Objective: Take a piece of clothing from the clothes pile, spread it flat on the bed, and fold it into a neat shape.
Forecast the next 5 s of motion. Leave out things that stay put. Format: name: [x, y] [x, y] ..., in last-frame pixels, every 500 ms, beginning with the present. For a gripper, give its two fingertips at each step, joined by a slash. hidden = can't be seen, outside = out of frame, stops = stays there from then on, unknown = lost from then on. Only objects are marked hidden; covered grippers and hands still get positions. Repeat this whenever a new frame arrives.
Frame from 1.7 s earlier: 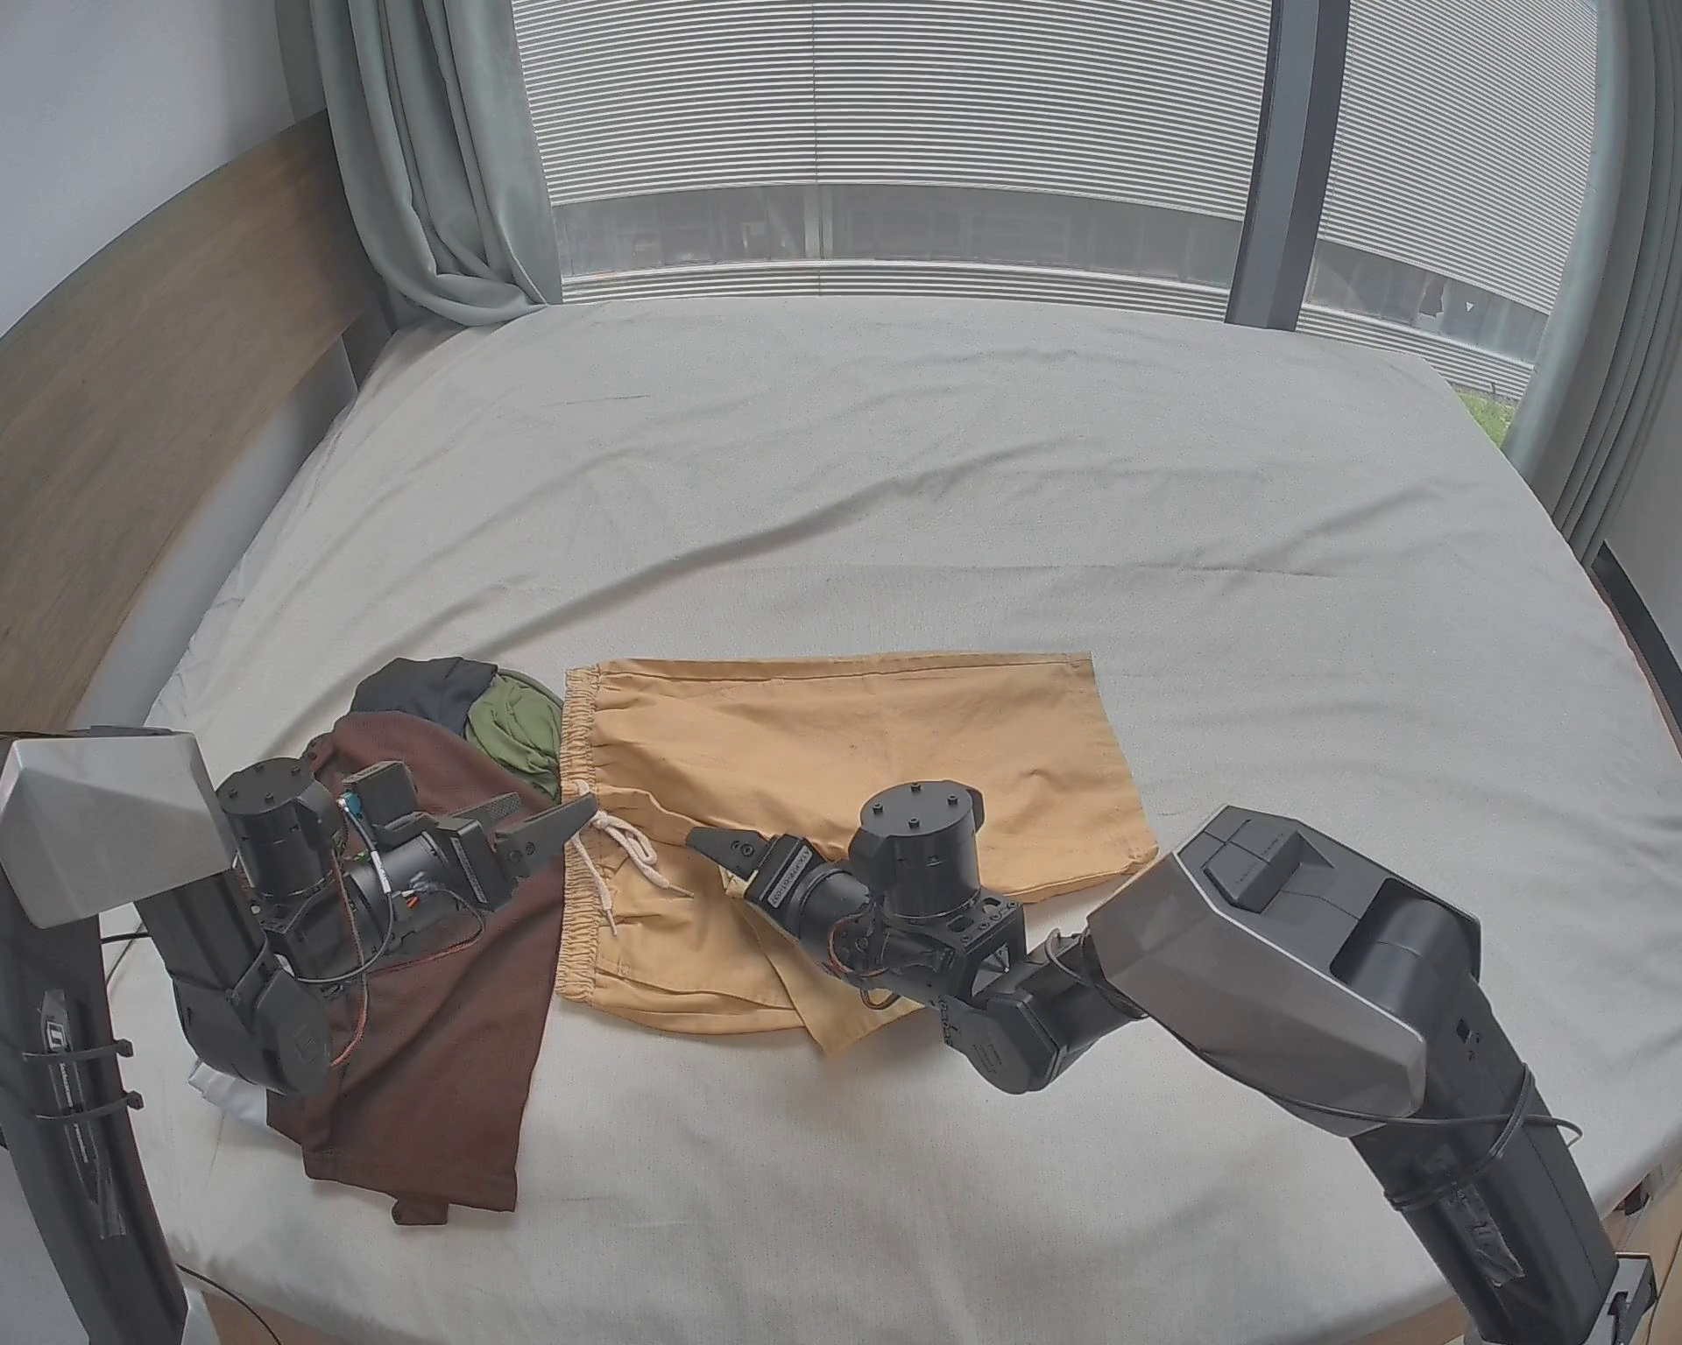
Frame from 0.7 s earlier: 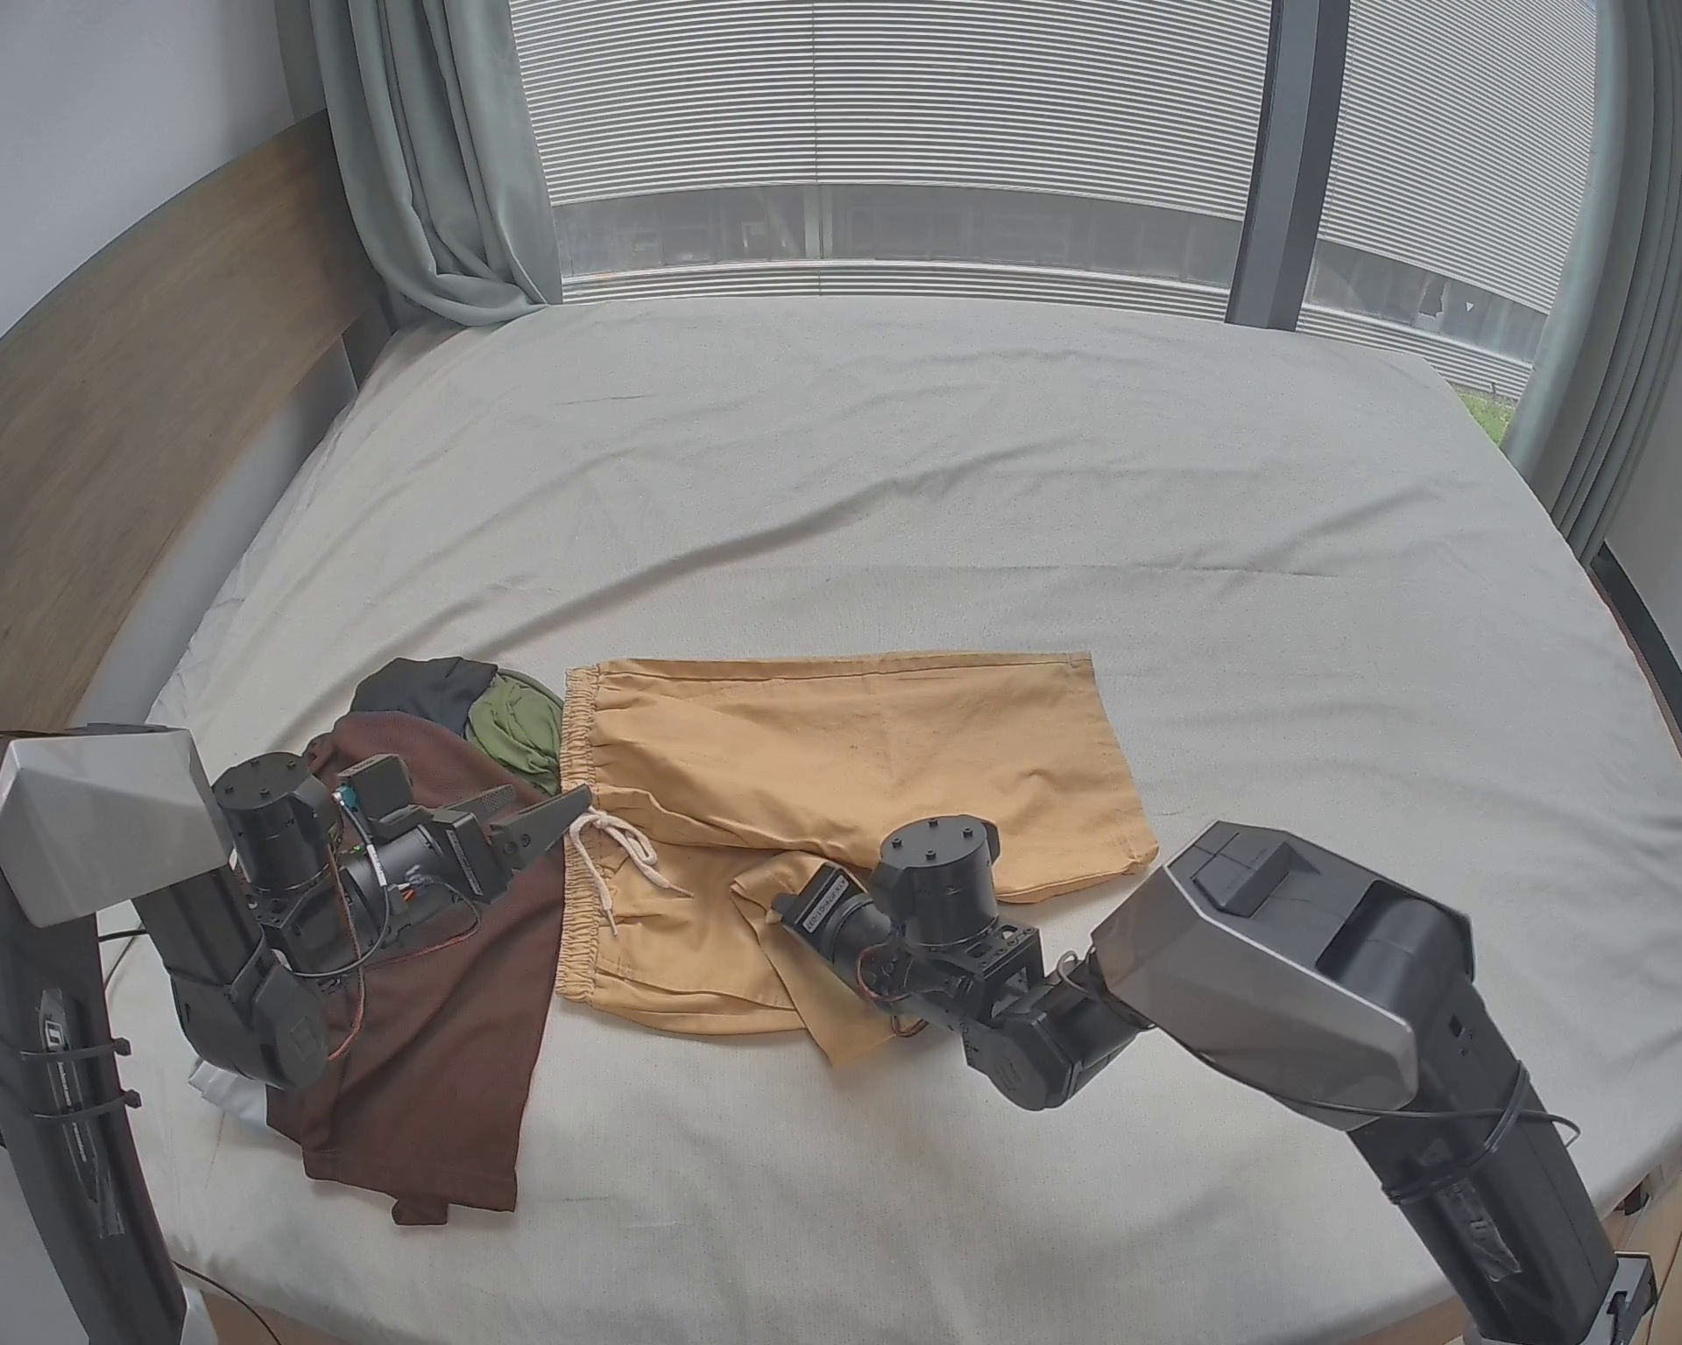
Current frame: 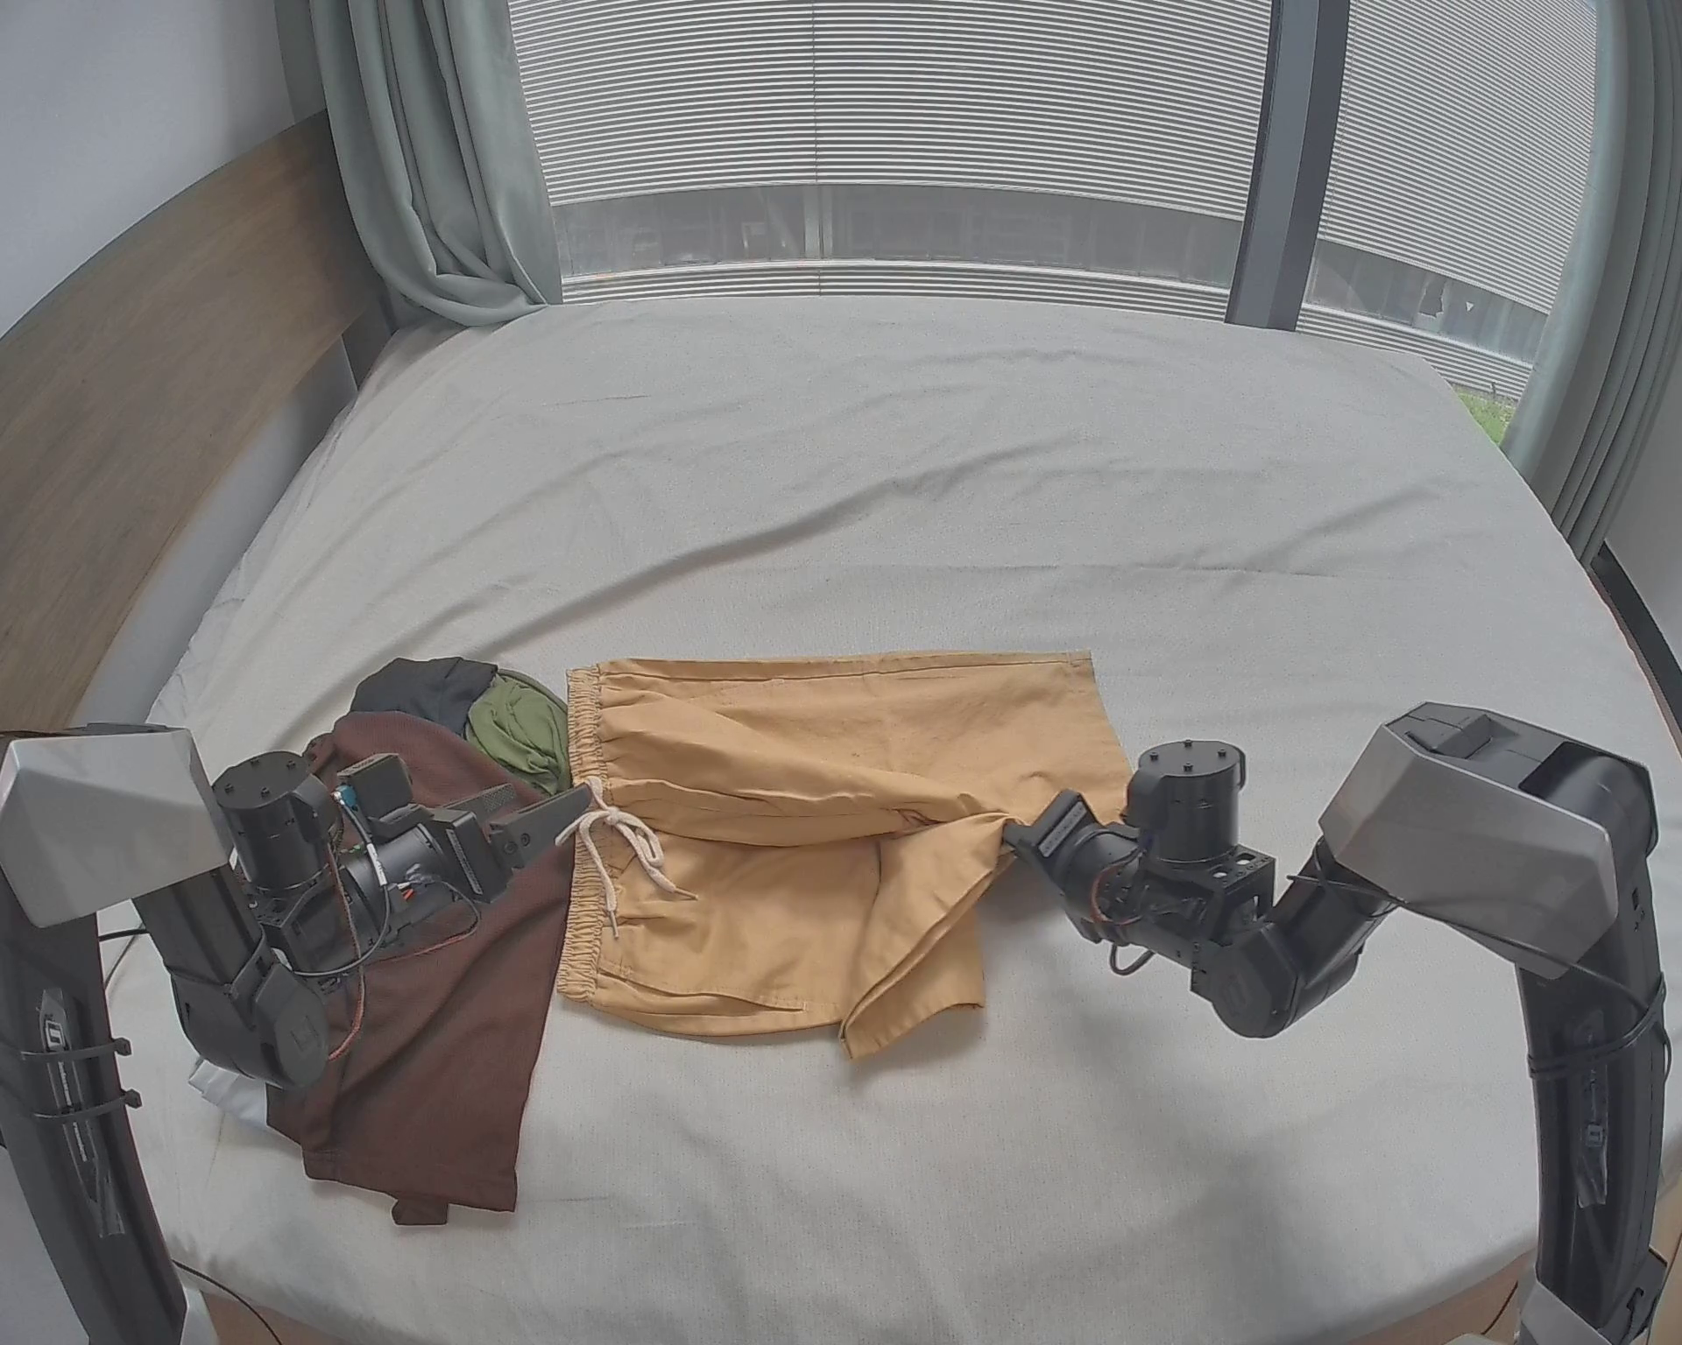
tan drawstring shorts: [831, 833] [838, 836] [845, 840] [851, 843] [851, 843] [851, 843] [851, 843] [856, 844] [864, 847] stops
robot's left gripper: [510, 788]/[582, 791] [511, 791]/[584, 795] [512, 794]/[584, 797] [513, 798]/[585, 802] [514, 806]/[587, 810] [517, 811]/[590, 816] [516, 811]/[589, 816] [517, 813]/[589, 818] [523, 845]/[592, 851] [523, 865]/[594, 878] [528, 911]/[598, 919]
robot's right gripper: [1033, 828]/[1037, 833] [1134, 809]/[1137, 814] [1147, 779]/[1150, 783] [1138, 782]/[1197, 824] [1148, 859]/[1213, 896] [1068, 992]/[1141, 1016] [1028, 1010]/[1103, 1027] [1080, 1021]/[1084, 1022] [1173, 972]/[1177, 974] [1191, 961]/[1194, 962] [1199, 961]/[1202, 963]

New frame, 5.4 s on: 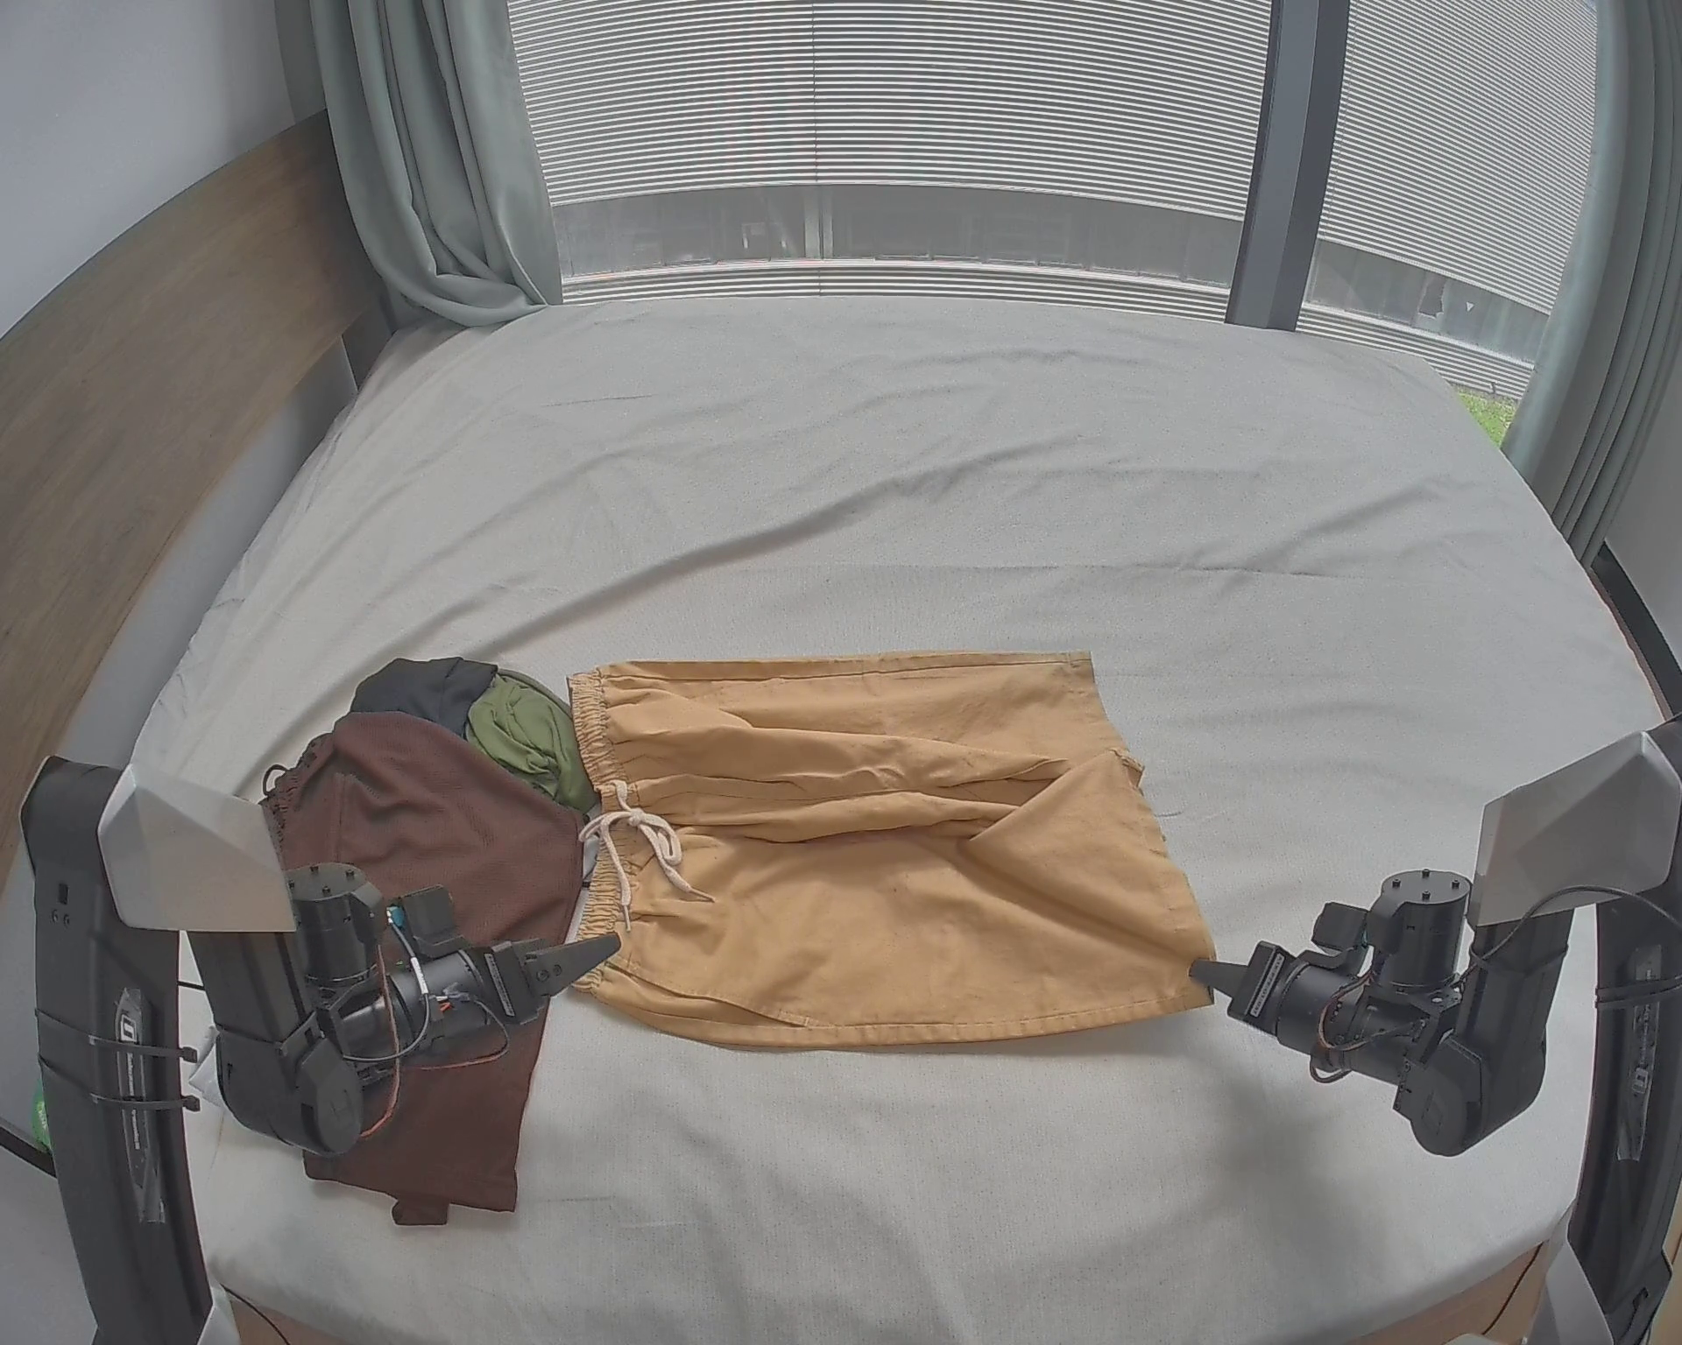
tan drawstring shorts: [873, 854] [873, 854] [873, 854] [874, 857] [878, 875] [867, 896] [867, 898] [867, 898] [867, 900] [867, 901] [873, 914]
robot's left gripper: [545, 940]/[613, 938] [556, 964]/[628, 961] [578, 967]/[649, 956] [607, 965]/[613, 964] [588, 989]/[593, 988] [571, 1050]/[577, 1051] [567, 1045]/[572, 1045] [569, 1047]/[575, 1047] [570, 1048]/[575, 1049] [569, 1051]/[574, 1051] [560, 1061]/[565, 1062]
robot's right gripper: [1198, 961]/[1201, 963] [1196, 968]/[1199, 970] [1195, 967]/[1199, 969] [1197, 973]/[1201, 975] [1251, 1031]/[1255, 1032] [1272, 1084]/[1275, 1085] [1218, 1067]/[1282, 1082] [1158, 1069]/[1229, 1077] [1154, 1074]/[1179, 1080] [1179, 1088]/[1184, 1089] [1193, 1123]/[1197, 1124]

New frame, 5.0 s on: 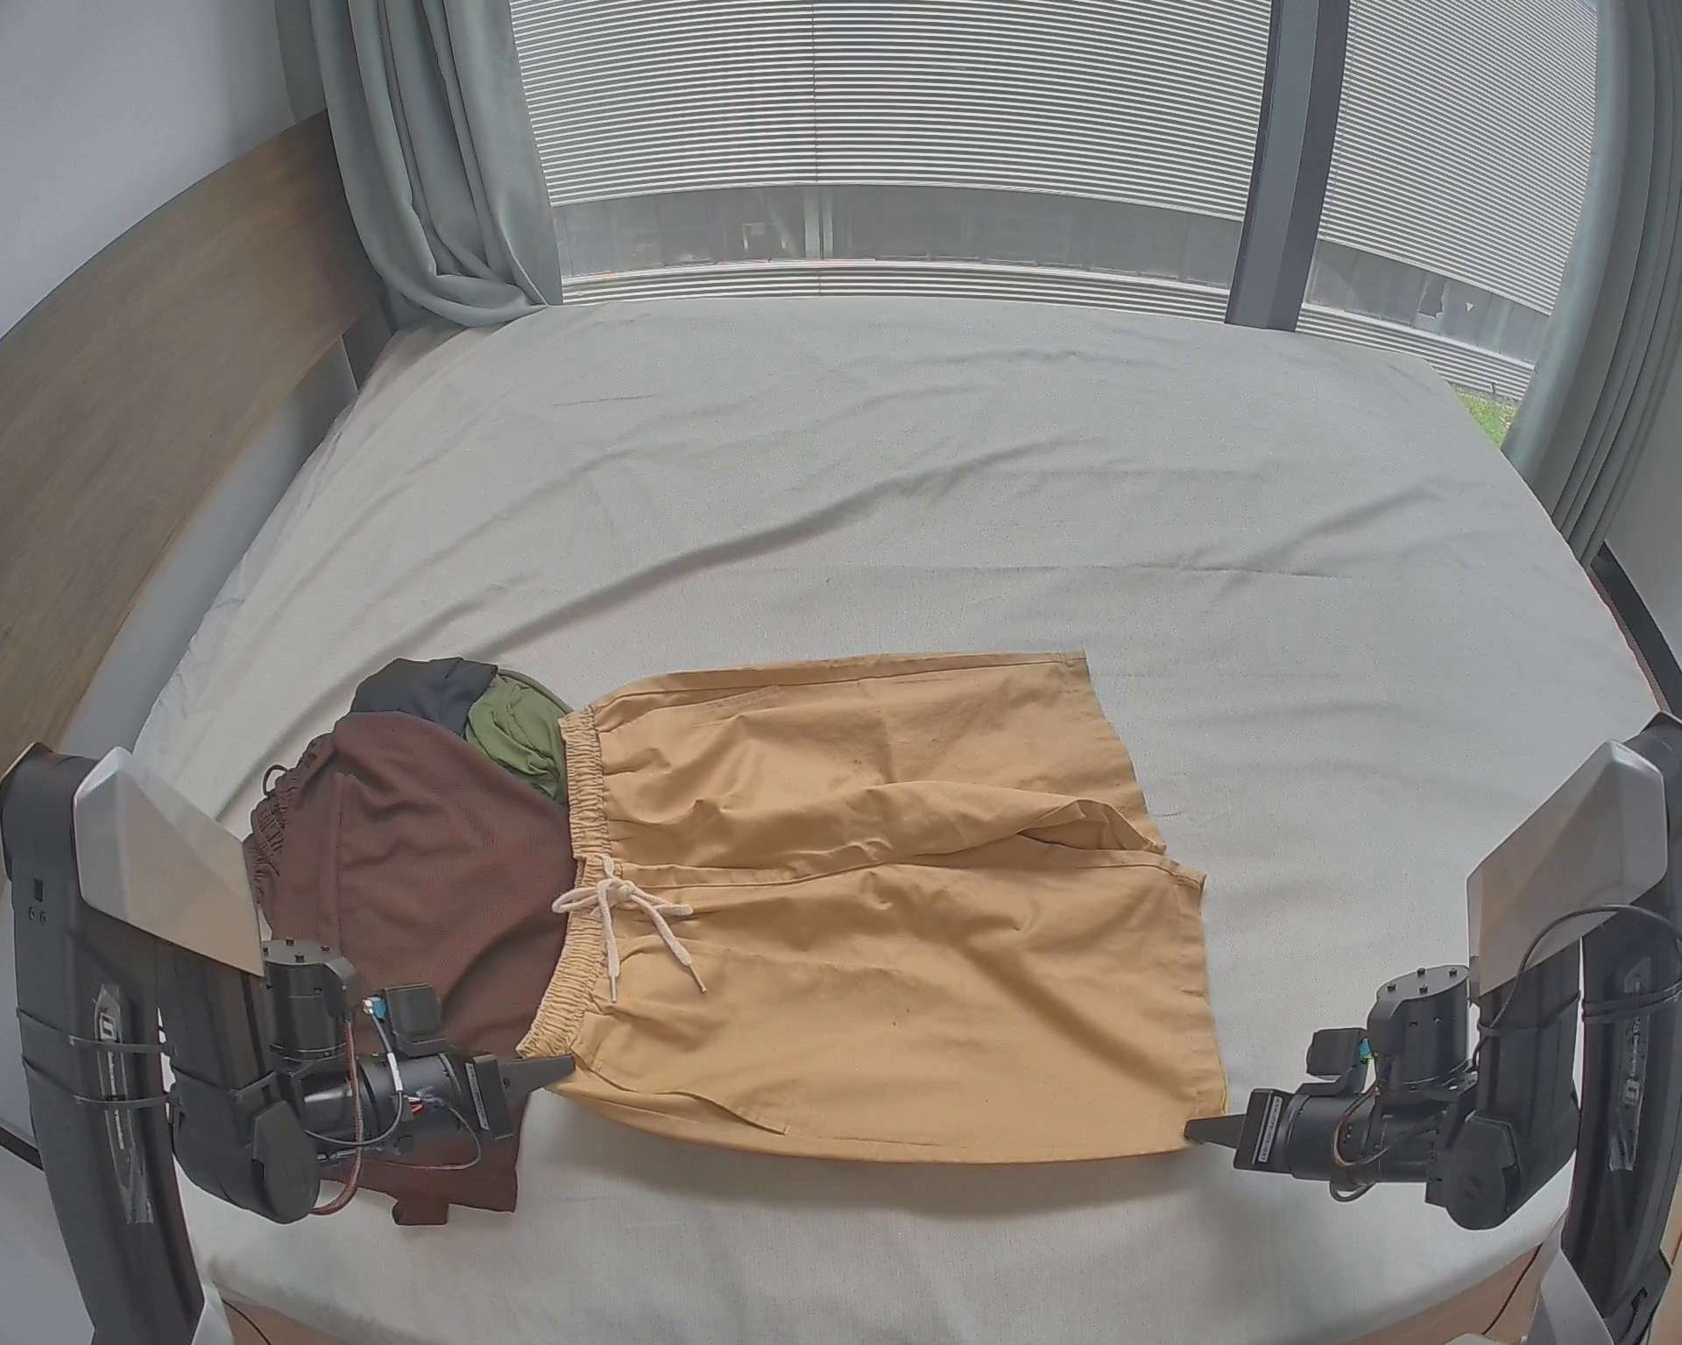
tan drawstring shorts: [873, 914] [873, 922] [875, 930] [875, 933] [875, 933] [875, 933] [875, 933] [875, 934] [873, 941] [865, 956] [861, 936]
robot's left gripper: [560, 1061]/[565, 1062] [553, 1083]/[558, 1085] [523, 1080]/[594, 1103] [525, 1085]/[596, 1107] [530, 1092]/[600, 1113] [565, 1097]/[570, 1099] [565, 1099]/[571, 1100] [564, 1099]/[570, 1101] [553, 1121]/[558, 1123] [530, 1142]/[535, 1144] [533, 1078]/[538, 1080]
robot's right gripper: [1193, 1123]/[1197, 1124] [1191, 1130]/[1196, 1131] [1183, 1130]/[1204, 1133] [1165, 1103]/[1240, 1118] [1164, 1100]/[1238, 1115] [1162, 1097]/[1236, 1112] [1148, 1096]/[1223, 1110] [1181, 1119]/[1185, 1119] [1195, 1153]/[1199, 1153] [1197, 1153]/[1201, 1153] [1204, 1076]/[1207, 1077]

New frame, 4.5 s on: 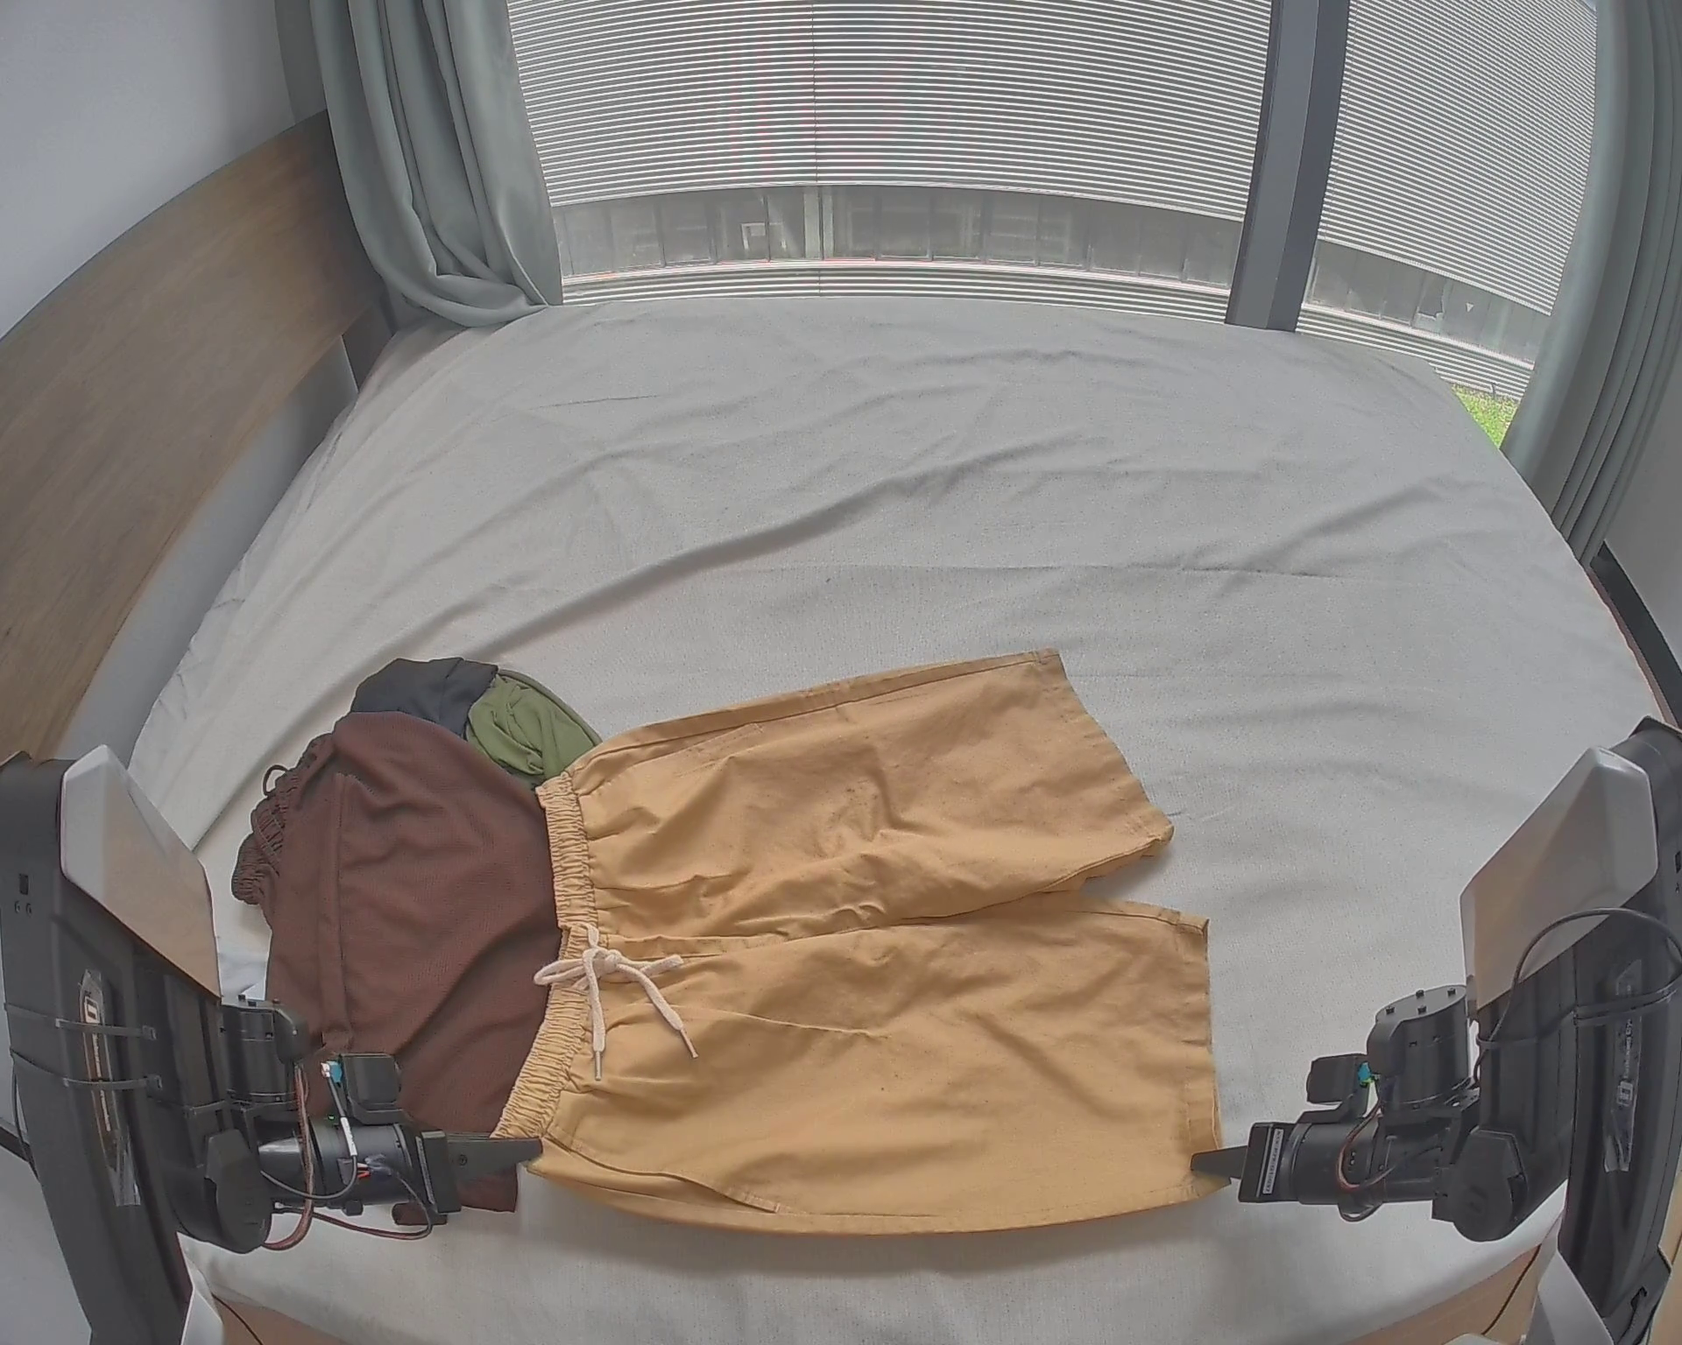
tan drawstring shorts: [865, 956] [861, 936] [857, 917] [858, 906] [859, 896] [864, 876] [870, 855] [874, 837] [875, 822] [870, 809] [862, 804]
robot's left gripper: [530, 1142]/[535, 1144] [533, 1078]/[538, 1080] [529, 1039]/[533, 1041] [528, 1021]/[532, 1022] [524, 974]/[528, 975] [527, 945]/[530, 945] [533, 899]/[537, 896] [542, 857]/[547, 854] [541, 835]/[546, 831] [536, 813]/[540, 809] [528, 794]/[532, 790]
robot's right gripper: [1197, 1153]/[1201, 1153] [1204, 1076]/[1207, 1077] [1206, 1041]/[1209, 1041] [1207, 1032]/[1210, 1033] [1205, 1026]/[1208, 1027] [1209, 963]/[1212, 964] [1203, 850]/[1206, 852] [1199, 769]/[1201, 770] [1170, 699]/[1172, 700] [1142, 648]/[1145, 650] [1121, 640]/[1123, 642]

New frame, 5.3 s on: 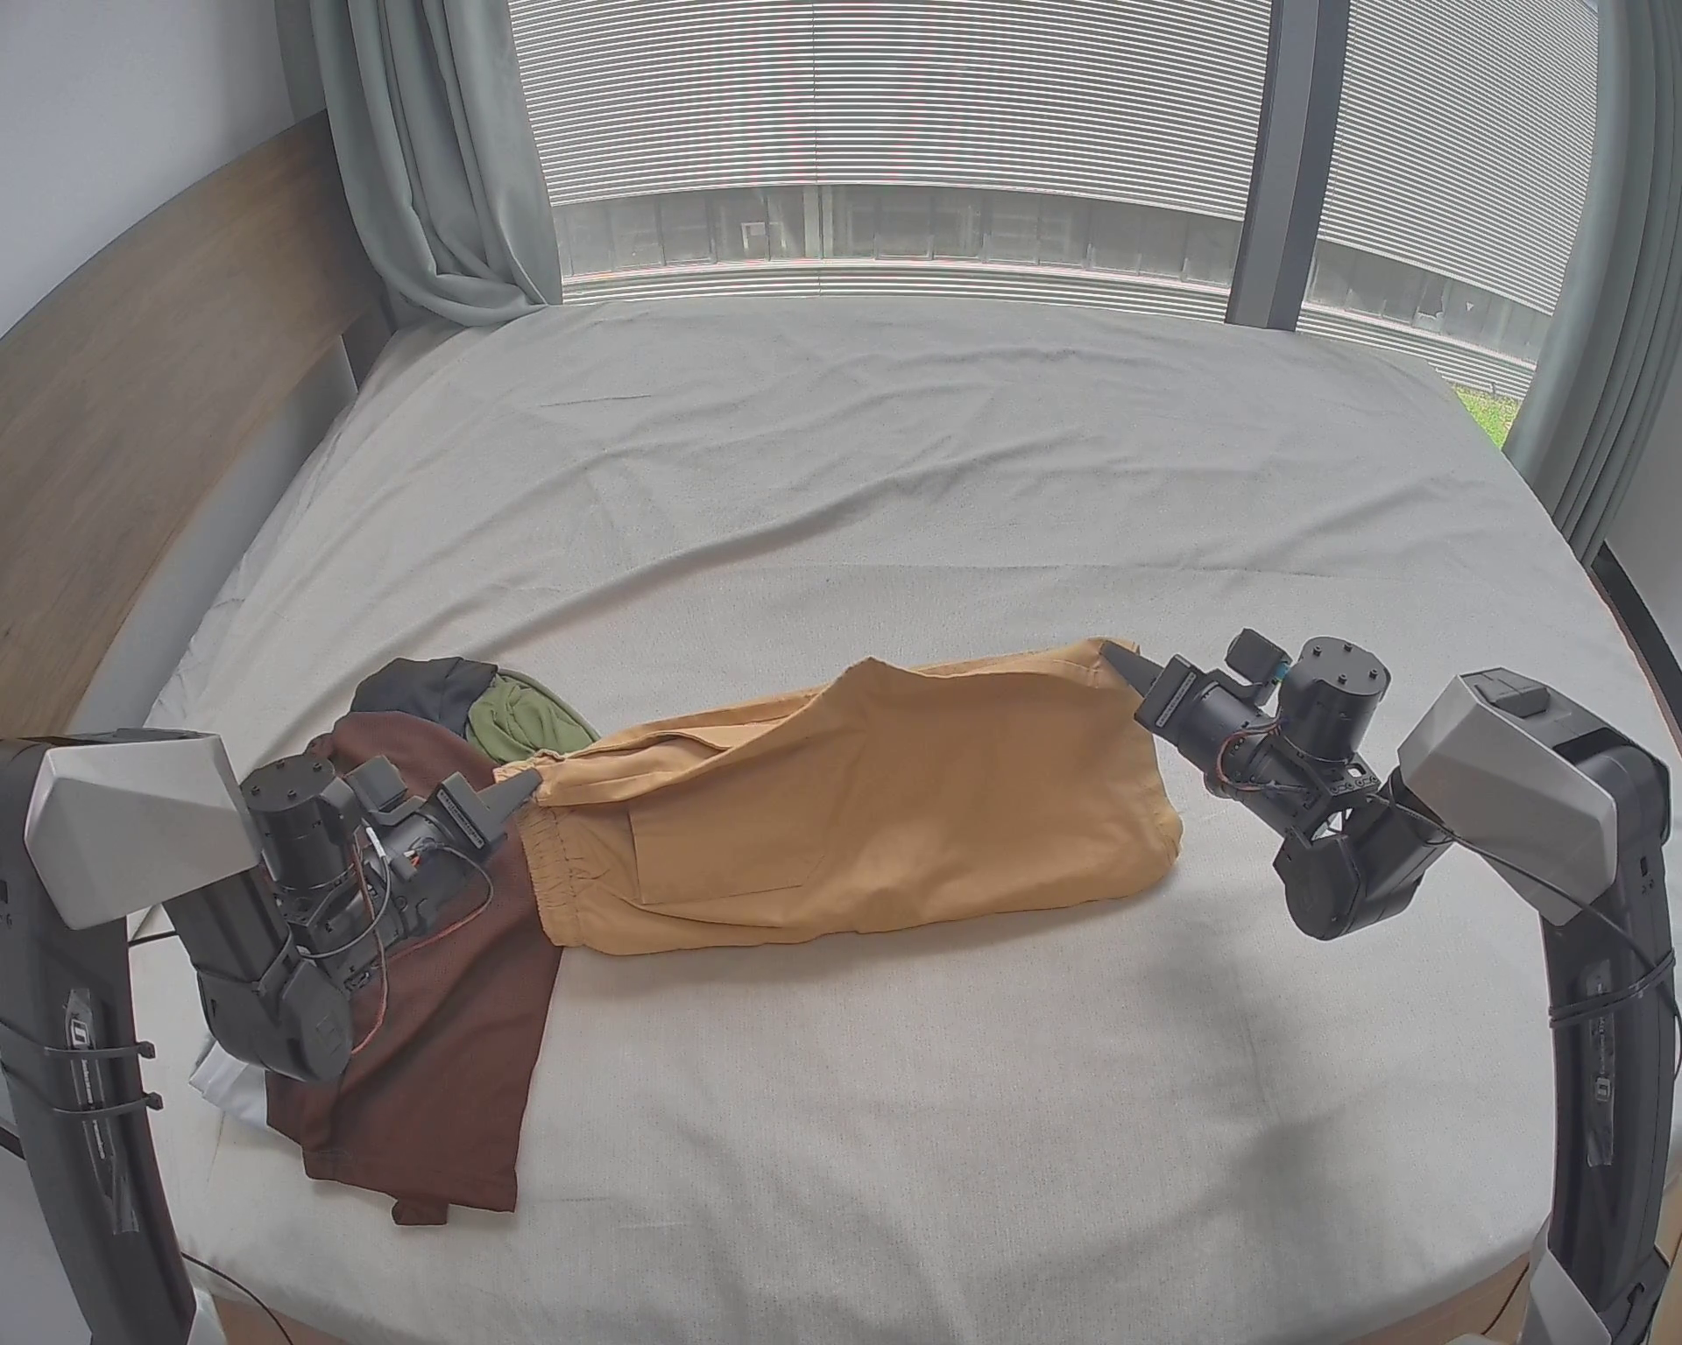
robot's left gripper: [528, 776]/[532, 771] [539, 775]/[543, 771] [543, 778]/[547, 774] [511, 793]/[559, 740] [501, 774]/[553, 726] [510, 778]/[579, 769] [525, 797]/[607, 820] [534, 805]/[616, 830] [534, 814]/[616, 838] stops
robot's right gripper: [1108, 645]/[1111, 647] [1096, 649]/[1098, 651] [1096, 659]/[1099, 661] [1067, 629]/[1123, 660] [1093, 700]/[1153, 736] [1127, 815]/[1193, 840] [1107, 890]/[1175, 913] [1090, 893]/[1154, 917] [1049, 864]/[1110, 899] [994, 838]/[1055, 878] [997, 835]/[1050, 869]

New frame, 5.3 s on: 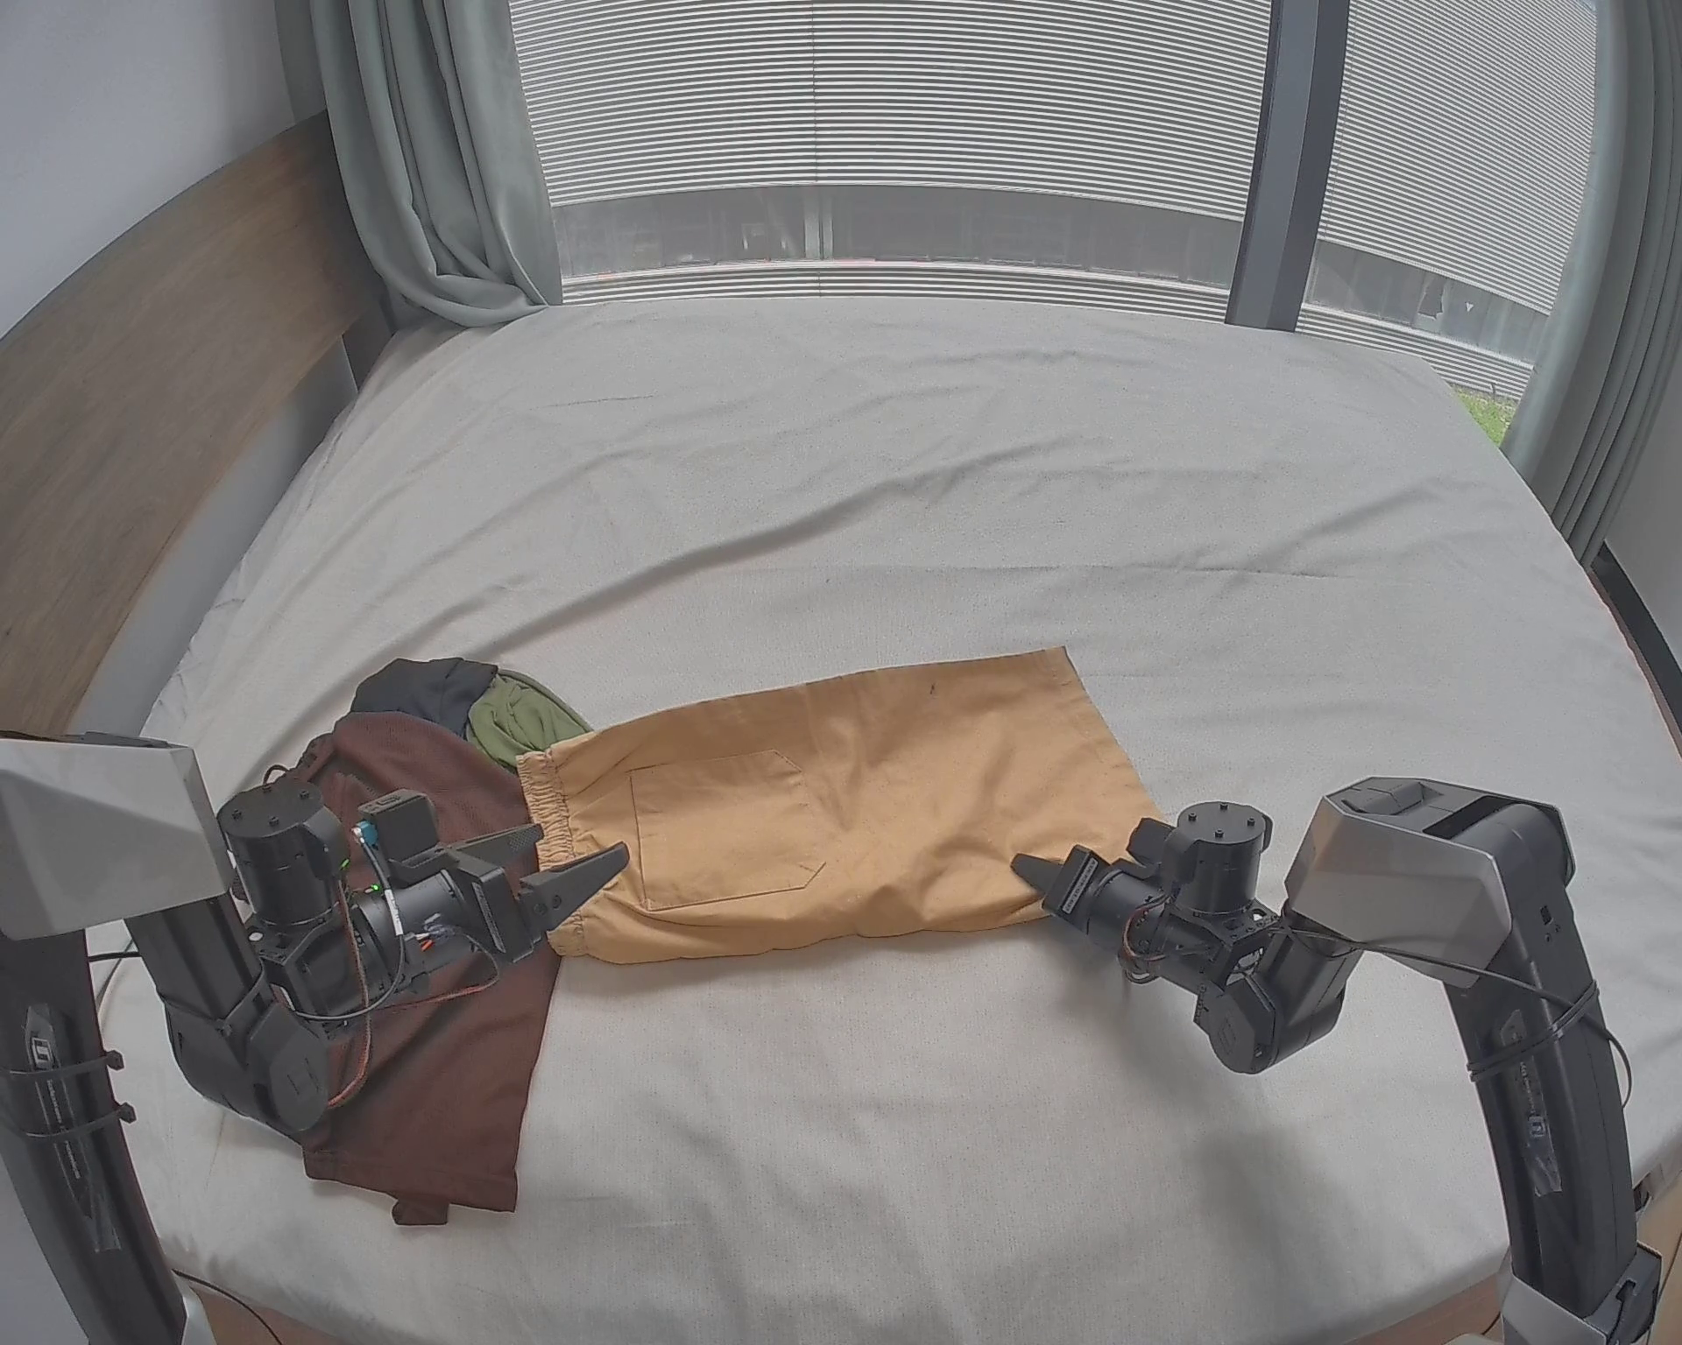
tan drawstring shorts: [851, 812] [865, 825] [920, 893] [970, 964] [984, 992] stops
robot's left gripper: [540, 829]/[620, 851] [544, 836]/[624, 858] [549, 841]/[625, 859] [548, 845]/[622, 859] [560, 851]/[632, 868] [567, 864]/[640, 883] [572, 871]/[645, 891] [599, 918]/[672, 936] [628, 976]/[698, 981] [657, 1003]/[731, 1008] [686, 996]/[756, 991]
robot's right gripper: [1022, 857]/[1026, 860] [1048, 880]/[1053, 883] [1108, 977]/[1114, 980] [1162, 1067]/[1168, 1069] [1137, 1098]/[1204, 1118] [1086, 1171]/[1170, 1173] [1085, 1036]/[1152, 1039] [1202, 870]/[1247, 898] stops

